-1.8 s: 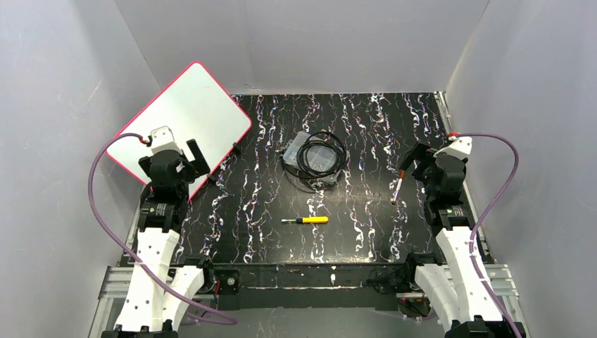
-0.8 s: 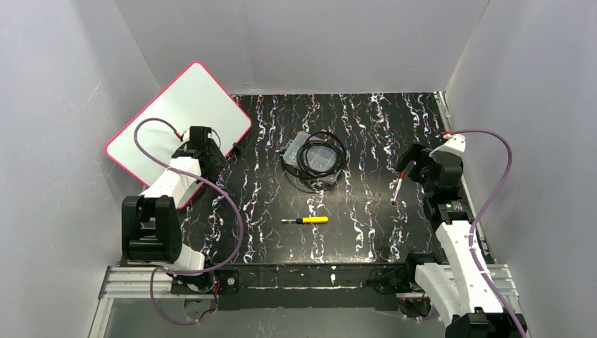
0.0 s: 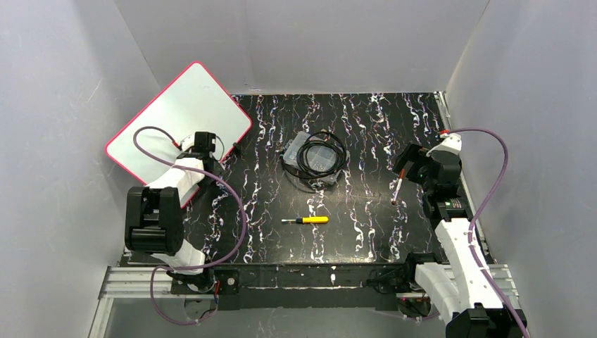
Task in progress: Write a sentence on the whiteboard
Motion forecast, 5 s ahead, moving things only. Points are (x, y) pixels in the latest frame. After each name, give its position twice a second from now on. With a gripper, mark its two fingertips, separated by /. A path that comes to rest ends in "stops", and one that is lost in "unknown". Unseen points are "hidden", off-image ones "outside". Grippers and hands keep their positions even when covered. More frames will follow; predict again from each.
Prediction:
red-framed whiteboard: (179, 135) (179, 135) (179, 135) (180, 136) (187, 141) (199, 151) (203, 157) (210, 166) (212, 168) (215, 170) (218, 173)
robot's left gripper: (205, 182)/(214, 176) (207, 184)/(214, 179) (207, 181)/(212, 177) (207, 181)/(211, 178) (213, 188)/(216, 186) (221, 201)/(225, 199) (225, 210)/(229, 208) (223, 220)/(226, 218) (227, 222)/(231, 221) (227, 224)/(231, 223) (229, 228)/(232, 227)
robot's right gripper: (398, 157)/(423, 165) (397, 157)/(422, 165) (394, 158)/(419, 166) (392, 158)/(417, 166) (391, 159)/(416, 166) (389, 160)/(414, 167) stops

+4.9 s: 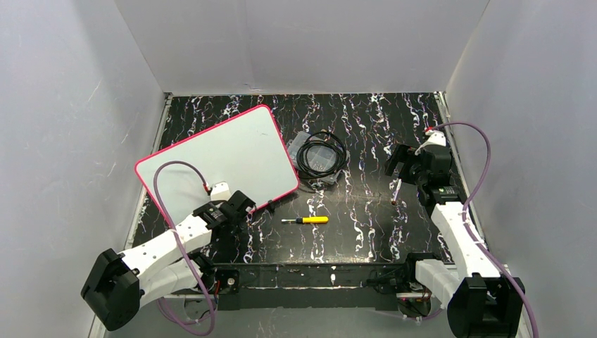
red-framed whiteboard: (217, 174) (226, 171) (237, 170) (257, 166) (271, 163) stops
white marker: (397, 190) (397, 190) (397, 190) (397, 190) (397, 190) (397, 190) (395, 186) (386, 168) (375, 151) (334, 180) (311, 192)
red-brown marker cap: hidden hidden hidden hidden hidden hidden hidden hidden (375, 131) (324, 161) (299, 174)
robot's left gripper: (229, 228)/(232, 227) (234, 226)/(237, 226) (239, 224)/(243, 224) (257, 216)/(260, 216) (266, 216)/(272, 216) (267, 210)/(285, 211) (267, 175)/(294, 185) (246, 156)/(274, 167) (261, 156)/(283, 178) (290, 168)/(302, 193) (292, 170)/(303, 171)
robot's right gripper: (386, 163)/(411, 169) (386, 163)/(410, 170) (385, 163)/(410, 170) (384, 164)/(408, 171) (389, 169)/(413, 178) (389, 178)/(408, 187) (390, 190)/(402, 195) (396, 190)/(396, 190) (376, 156)/(376, 156) (330, 191)/(330, 191) (314, 195)/(314, 195)

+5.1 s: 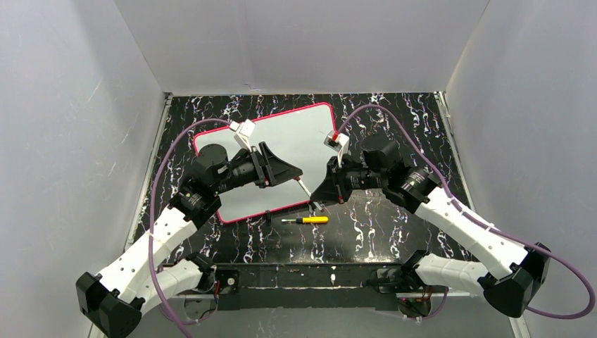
white marker: (307, 192) (304, 194) (303, 194) (301, 194) (306, 203) (321, 208) (327, 188) (329, 186) (324, 194) (316, 213) (315, 221)
red-brown marker cap: (295, 175) (292, 176) (290, 176) (286, 176) (269, 170) (247, 159) hidden (290, 247) stops
robot's left gripper: (293, 171)/(302, 170) (296, 171)/(297, 170) (294, 171)/(295, 170) (292, 171)/(294, 170) (260, 149)/(261, 148) (254, 172)/(256, 171) (282, 232)/(284, 233) (281, 233)/(290, 237) (275, 196)/(292, 208) (285, 191)/(291, 216) (308, 215)/(306, 233)
robot's right gripper: (311, 196)/(311, 196) (306, 197)/(306, 197) (297, 198)/(300, 193) (294, 192)/(294, 191) (301, 213)/(301, 212) (318, 204)/(319, 203) (322, 186)/(324, 185) (324, 182)/(326, 182) (320, 191)/(321, 190) (310, 216)/(311, 215) (308, 224)/(308, 223)

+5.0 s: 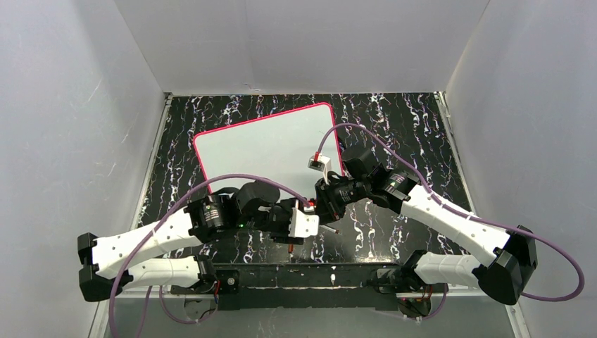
white marker: (315, 221) (319, 219) (315, 213) (314, 209) (313, 208) (312, 207) (312, 204) (311, 201) (311, 204) (312, 208) (312, 210)
robot's left gripper: (308, 215)/(306, 233) (310, 219)/(310, 221) (304, 210)/(305, 212) (299, 208)/(299, 210) stops
robot's right gripper: (308, 224)/(308, 223) (310, 226)/(311, 225) (308, 224)/(311, 217) (305, 217)/(307, 213) (303, 216)/(306, 213) (302, 215)/(305, 212) (302, 212)/(304, 210) (300, 206)/(303, 202) (300, 211)/(302, 207) (301, 214)/(303, 211) (302, 219)/(304, 216)

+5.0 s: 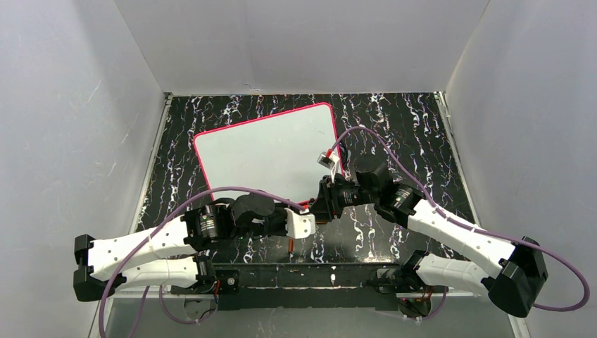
white marker: (312, 210) (312, 210) (312, 202) (315, 184) (317, 182) (320, 181) (319, 183) (316, 184) (300, 185) (259, 169) (243, 164)
robot's left gripper: (297, 211)/(298, 213) (298, 213)/(298, 215) (285, 166)/(302, 196) (211, 145)/(241, 147) (180, 144)/(206, 139) (193, 138)/(214, 135) (210, 140)/(230, 142) (217, 145)/(237, 148) (200, 150)/(222, 150) (193, 152)/(214, 150) (203, 148)/(216, 147)
robot's right gripper: (302, 219)/(304, 216) (303, 217)/(304, 216) (308, 203)/(309, 201) (314, 186)/(315, 185) (315, 184)/(317, 183) (318, 183)/(319, 181) (318, 185)/(319, 184) (318, 186)/(319, 185) (299, 186)/(301, 185) (256, 170)/(258, 169) (243, 165)/(245, 164)

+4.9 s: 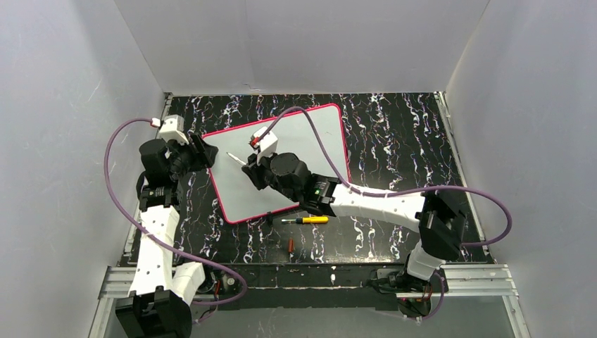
white marker: (243, 164) (243, 159) (237, 155) (234, 155) (235, 156) (236, 159) (239, 161) (240, 156) (238, 159) (238, 161) (240, 170)
robot's left gripper: (202, 149)/(216, 147) (207, 144)/(217, 144) (208, 146)/(212, 146) (207, 149)/(210, 149) (207, 150)/(209, 150) (207, 151)/(209, 151) (207, 151)/(209, 151) (208, 151)/(209, 151) (210, 152)/(210, 152) (210, 152)/(211, 152) (215, 154)/(215, 154)
robot's right gripper: (244, 166)/(246, 165) (242, 162)/(244, 160) (235, 157)/(237, 155) (234, 158)/(236, 156) (236, 159)/(237, 158) (236, 162)/(238, 161) (239, 164)/(241, 163) (239, 158)/(241, 157) (239, 160)/(241, 159) (239, 161)/(241, 160) (243, 172)/(245, 171)

